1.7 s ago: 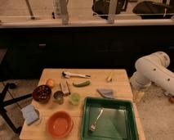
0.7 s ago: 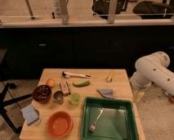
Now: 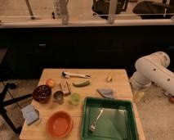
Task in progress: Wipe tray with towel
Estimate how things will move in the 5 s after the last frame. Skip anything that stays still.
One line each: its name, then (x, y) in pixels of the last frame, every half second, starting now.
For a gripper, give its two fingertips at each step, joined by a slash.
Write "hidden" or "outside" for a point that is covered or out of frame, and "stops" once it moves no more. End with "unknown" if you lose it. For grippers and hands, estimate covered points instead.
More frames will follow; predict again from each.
robot's right gripper: (135, 102)/(130, 82) (135, 102)/(130, 82) (133, 100)/(128, 80) (125, 96)/(120, 77) (121, 94)/(116, 77) (119, 94)/(114, 77) (117, 94)/(113, 78) (116, 94)/(112, 78) (116, 95)/(112, 79) (115, 96)/(112, 80) (114, 98)/(112, 83)

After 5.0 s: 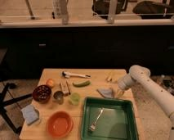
grey-blue folded towel: (106, 93) (106, 93) (106, 93) (105, 93) (105, 91) (103, 89) (101, 91) (102, 96) (107, 101) (110, 106) (111, 109)
robot's right gripper: (114, 98)/(112, 83) (113, 101)/(109, 86) (111, 99)/(108, 90) (110, 96)/(109, 94) (110, 93)/(110, 92) (109, 90)/(108, 89) (106, 93)/(106, 92) (106, 97)/(106, 96) (112, 104)/(112, 103) (118, 109)/(118, 108) (118, 114)/(118, 112)

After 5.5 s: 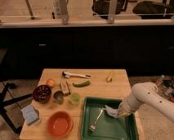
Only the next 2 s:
grey-blue folded towel: (112, 112) (112, 113) (111, 117) (111, 122) (115, 123)
robot's right gripper: (118, 114)/(118, 113) (118, 116)/(117, 114) (118, 118)/(117, 117) (117, 123)/(116, 122) (123, 123)/(122, 122)

